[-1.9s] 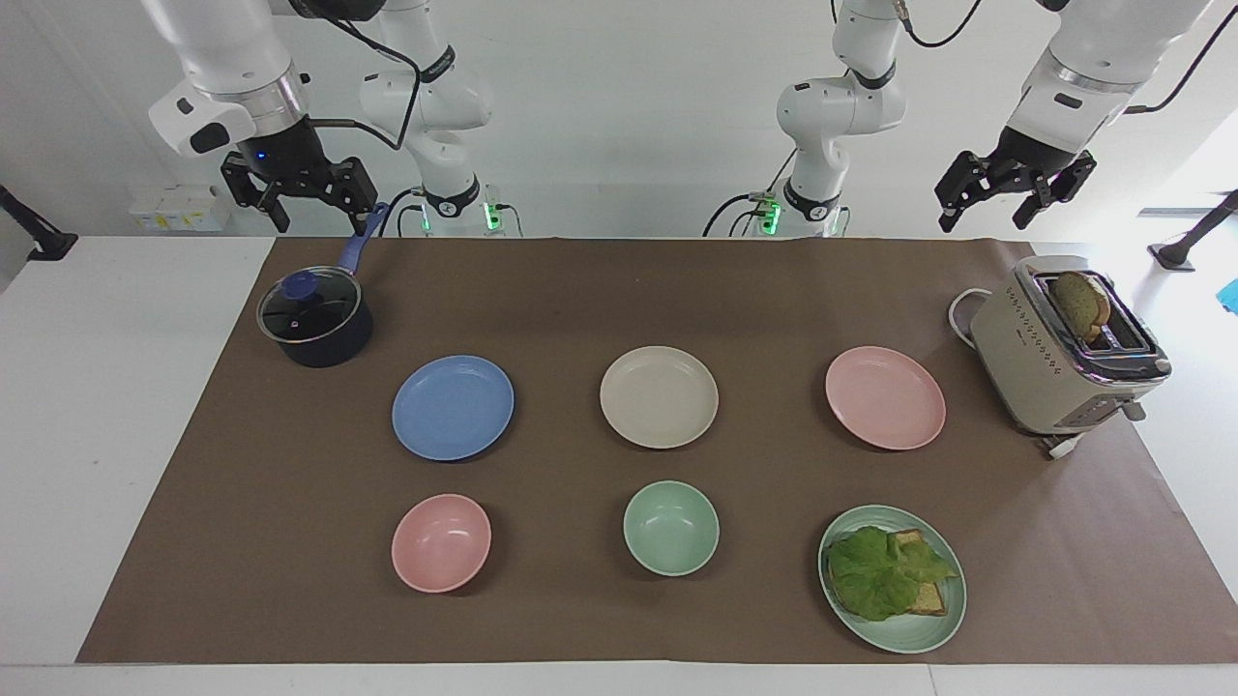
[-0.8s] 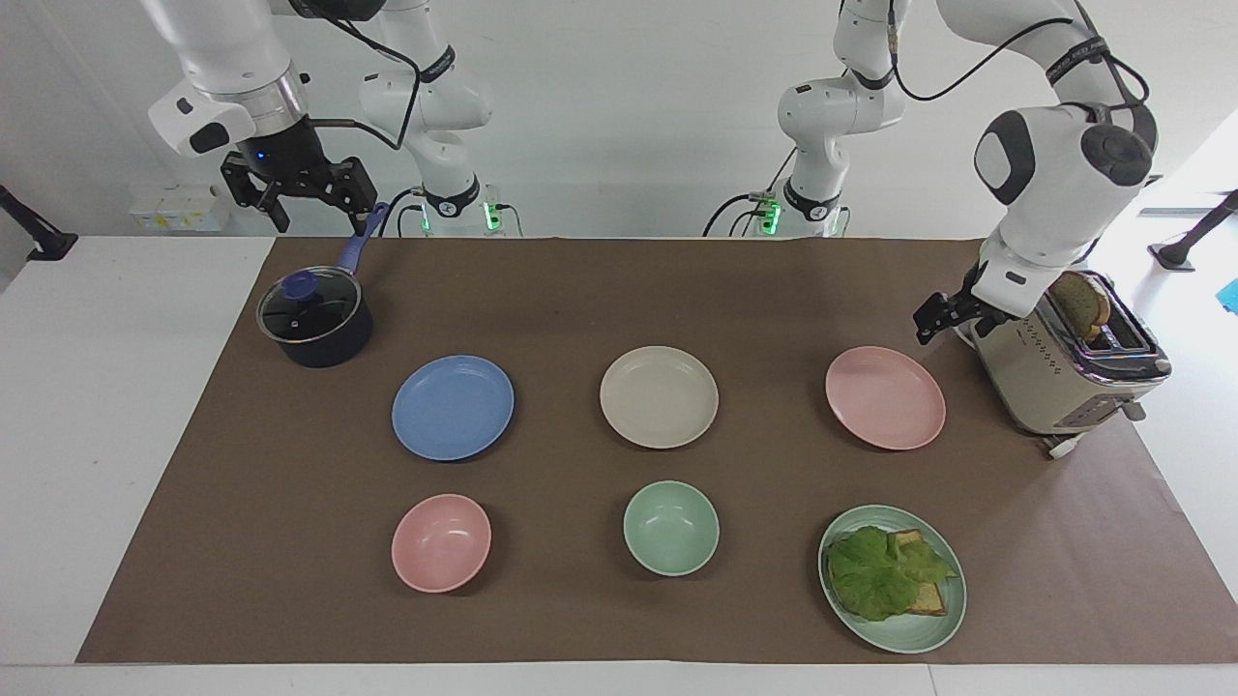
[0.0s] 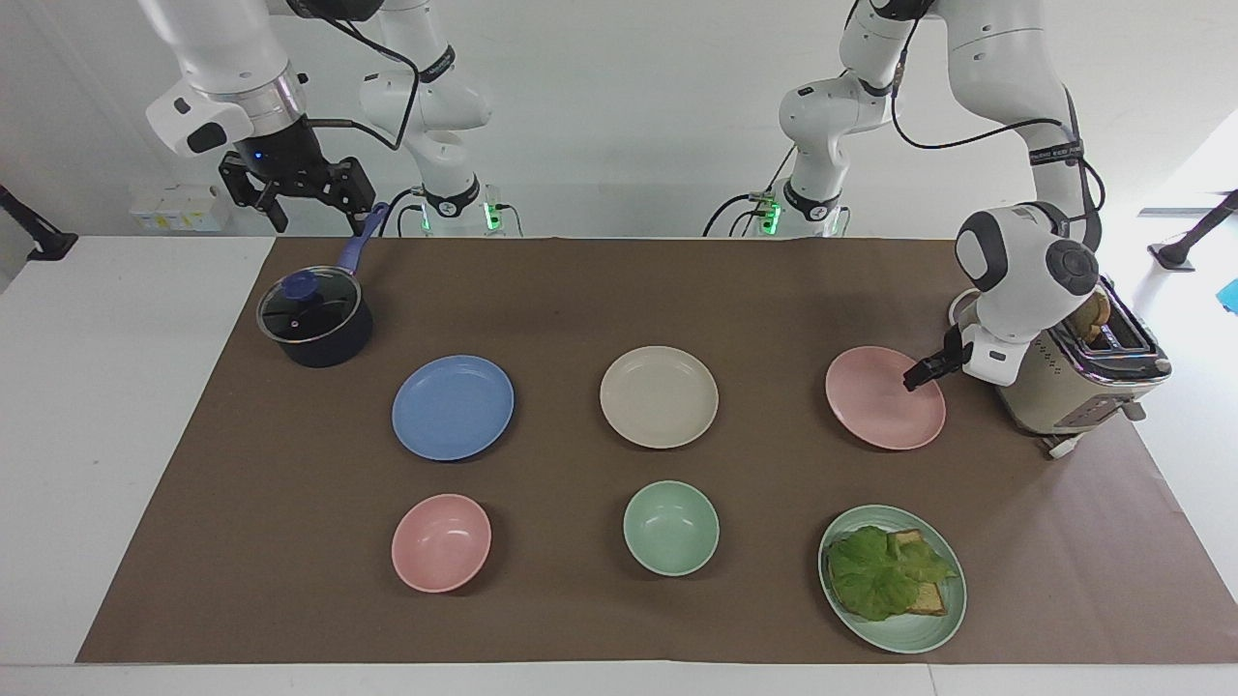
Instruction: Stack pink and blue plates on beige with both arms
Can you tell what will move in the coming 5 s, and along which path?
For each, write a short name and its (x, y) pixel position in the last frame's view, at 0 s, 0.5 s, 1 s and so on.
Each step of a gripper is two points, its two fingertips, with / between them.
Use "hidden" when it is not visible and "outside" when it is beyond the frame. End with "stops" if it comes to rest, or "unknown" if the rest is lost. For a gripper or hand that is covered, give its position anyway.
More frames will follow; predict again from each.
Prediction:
pink plate: (884, 398) (883, 397) (872, 384) (782, 371) (704, 370) (670, 385) (661, 392) stops
robot's left gripper: (912, 387)/(951, 369) (918, 380)/(927, 376) (928, 357)/(931, 356) (844, 348)/(846, 347) (754, 349)/(756, 348) (715, 367)/(717, 366) (701, 369)/(735, 365) (803, 365)/(854, 355) (934, 307)/(997, 304) (951, 271)/(1019, 271) (951, 269)/(1019, 269)
robot's right gripper: (284, 226)/(356, 230) (278, 226)/(349, 231) (274, 226)/(346, 231) (273, 226)/(345, 231) (273, 226)/(344, 231) (273, 226)/(344, 231) (270, 226)/(341, 231) (270, 226)/(341, 231) (270, 226)/(341, 231) (266, 231)/(338, 236) (278, 279)/(348, 284)

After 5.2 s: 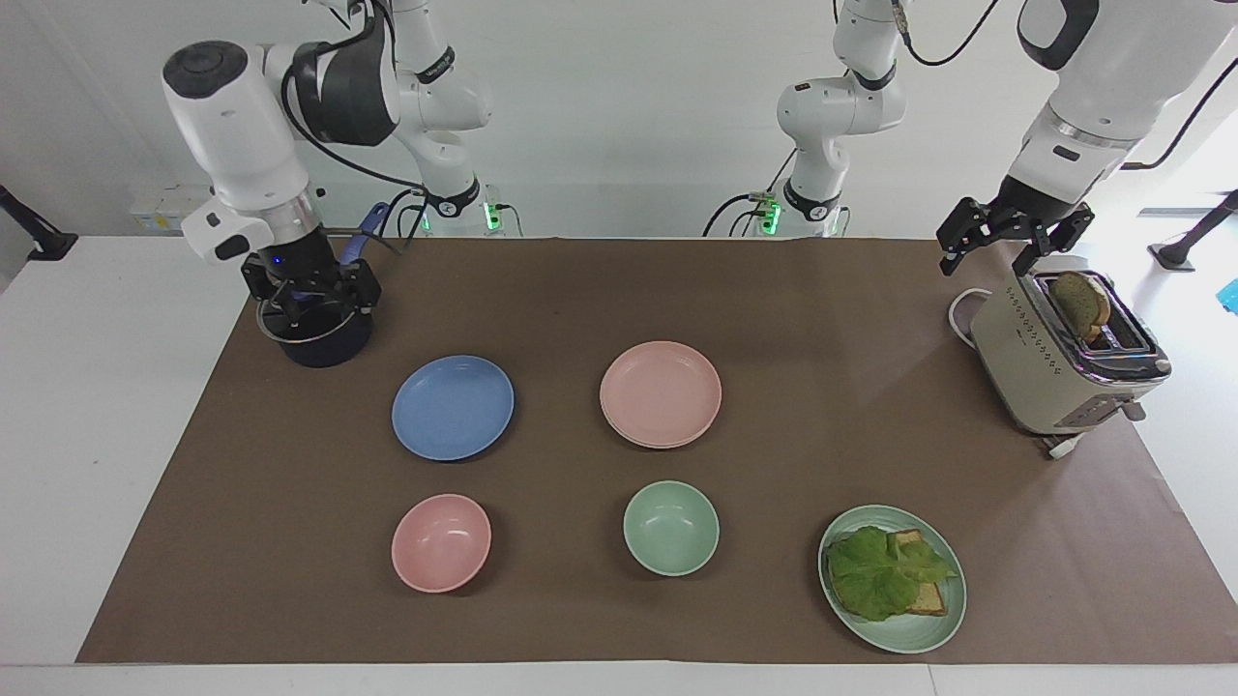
blue plate: (453, 408) (453, 408) (453, 408) (453, 408) (455, 408) (485, 393) (537, 375) (620, 376) (656, 381) stops
robot's right gripper: (296, 316)/(362, 320) (338, 385)/(395, 387) (366, 405)/(411, 402) (381, 417)/(412, 414) (399, 415)/(402, 414) (402, 410)/(405, 409) (483, 379)/(485, 378) (565, 377)/(567, 377) (600, 380)/(603, 380) (606, 383)/(608, 383) (592, 381)/(626, 380)

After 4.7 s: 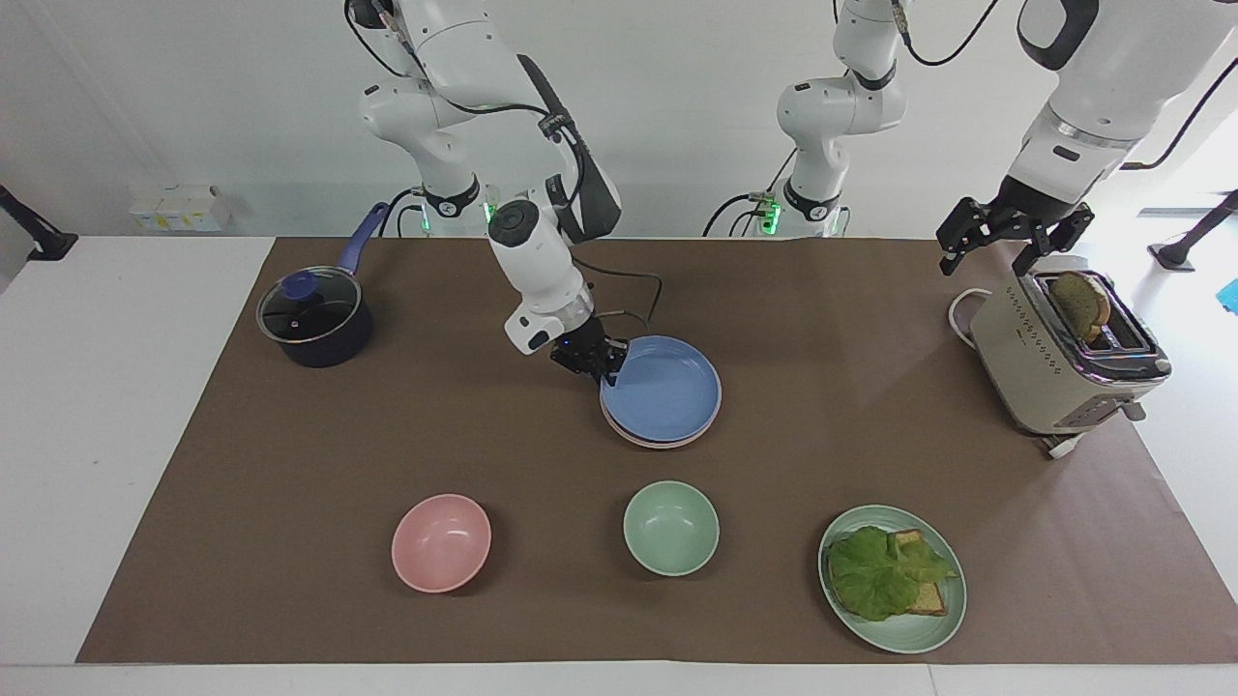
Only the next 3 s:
robot's right gripper: (602, 383)/(612, 383) (588, 375)/(634, 374) (482, 355)/(537, 357) (335, 301)/(393, 309) (285, 247)/(352, 258) stops

